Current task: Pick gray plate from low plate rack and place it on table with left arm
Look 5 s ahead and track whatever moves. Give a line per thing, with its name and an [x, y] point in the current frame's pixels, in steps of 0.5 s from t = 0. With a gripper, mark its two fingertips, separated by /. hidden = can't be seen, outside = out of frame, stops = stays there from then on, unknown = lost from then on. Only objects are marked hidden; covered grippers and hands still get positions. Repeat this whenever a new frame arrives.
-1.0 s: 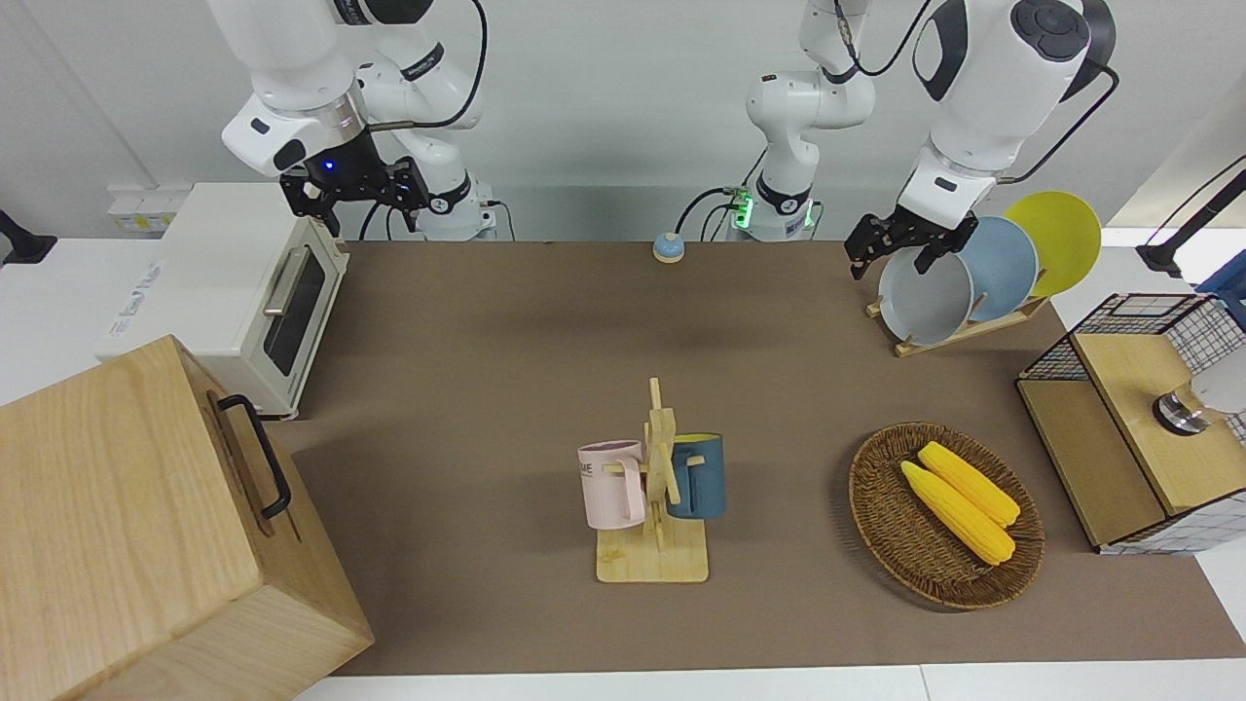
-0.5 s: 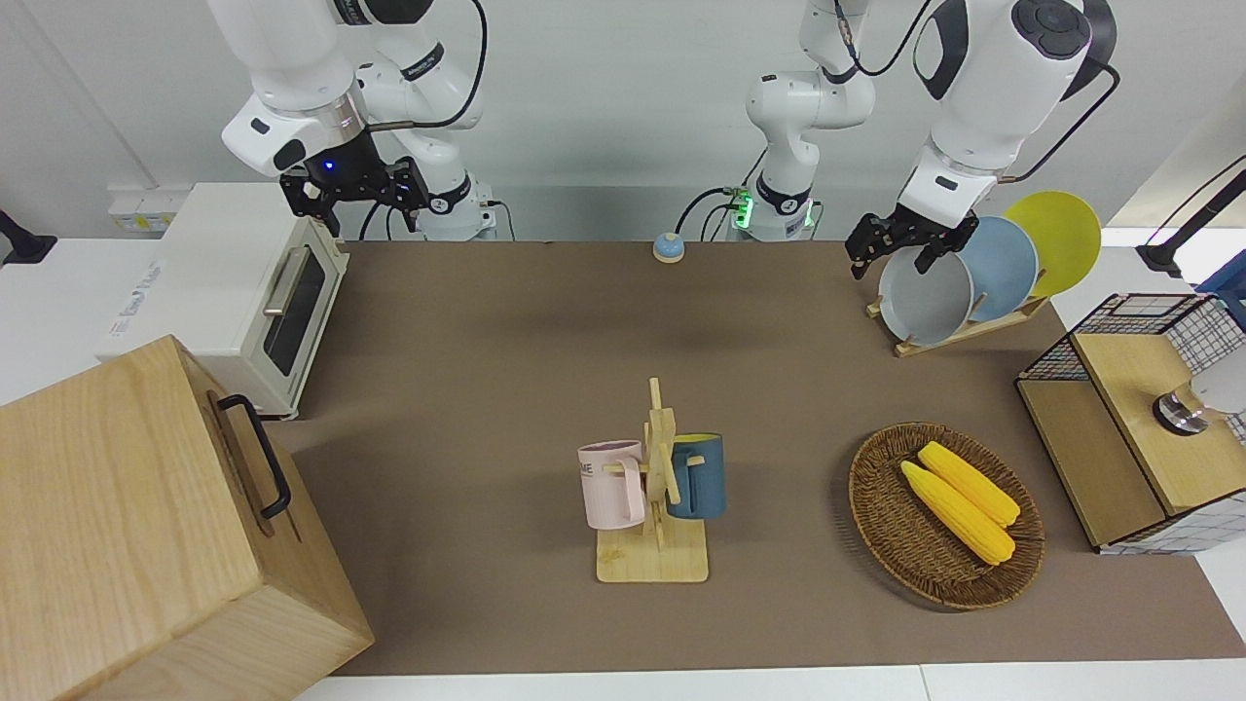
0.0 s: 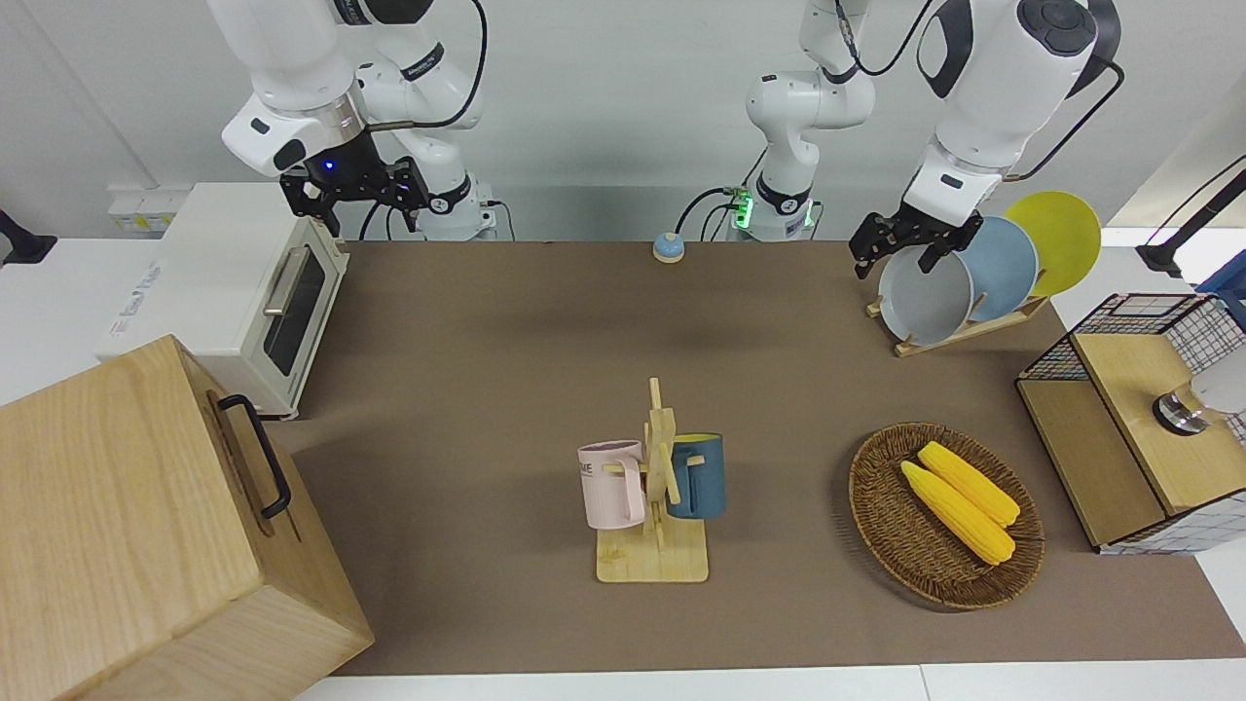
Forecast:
gray plate: [927, 296] [927, 296] [927, 296] [927, 296] [927, 296] [926, 295] [925, 292] [926, 291] [936, 280] [953, 251] [949, 231]
robot's left gripper: [863, 275]/[922, 268] [894, 275]/[956, 262] [934, 257]/[996, 236] [962, 248]/[1021, 230] [940, 260]/[991, 245] [928, 272]/[974, 259] [934, 274]/[946, 270] [937, 272]/[942, 271] [948, 262]/[953, 261] [972, 223]/[978, 222] [972, 199]/[977, 198]

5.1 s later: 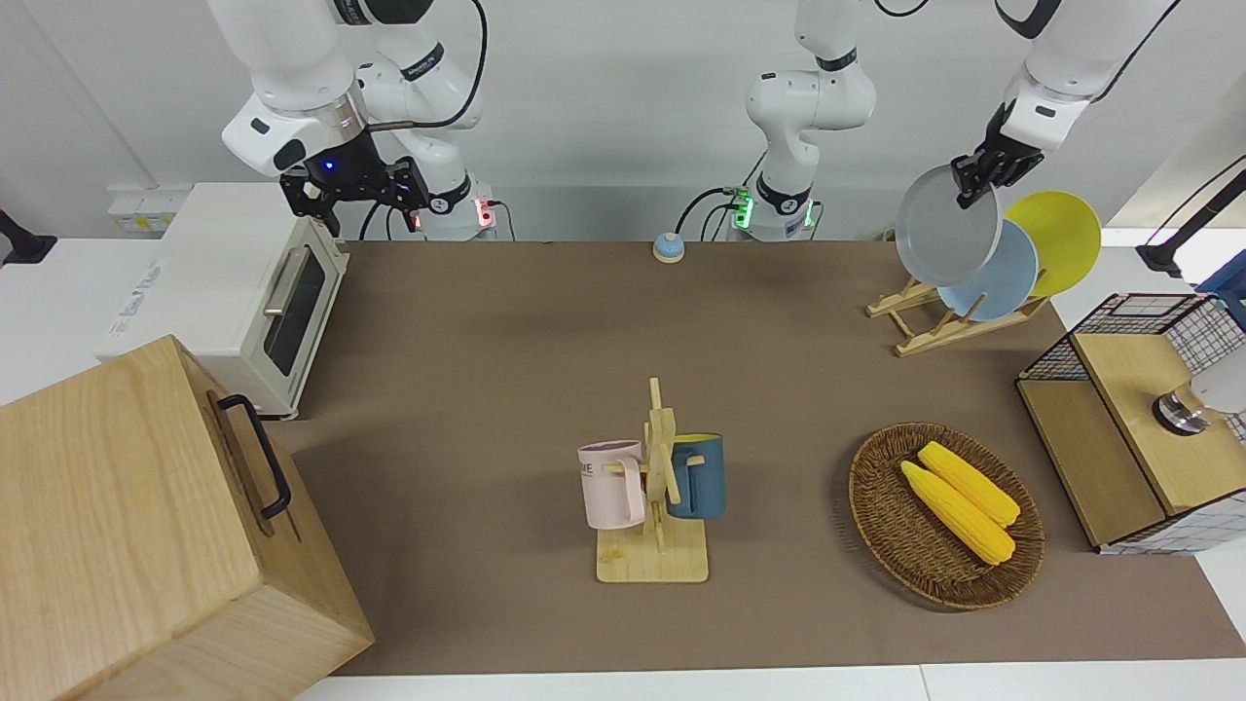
gray plate: [948, 226] [872, 255] [816, 284] [788, 307] [774, 318] [770, 322] [764, 330] [757, 339] stops
robot's left gripper: [964, 203]/[969, 201] [892, 235]/[897, 235] [838, 268]/[842, 269] [808, 296]/[812, 296] [794, 306]/[799, 306] [789, 310]/[793, 310] [783, 315]/[795, 315] [780, 315]/[823, 315] [840, 296]/[892, 296] [912, 243]/[972, 240] [913, 250]/[975, 246]

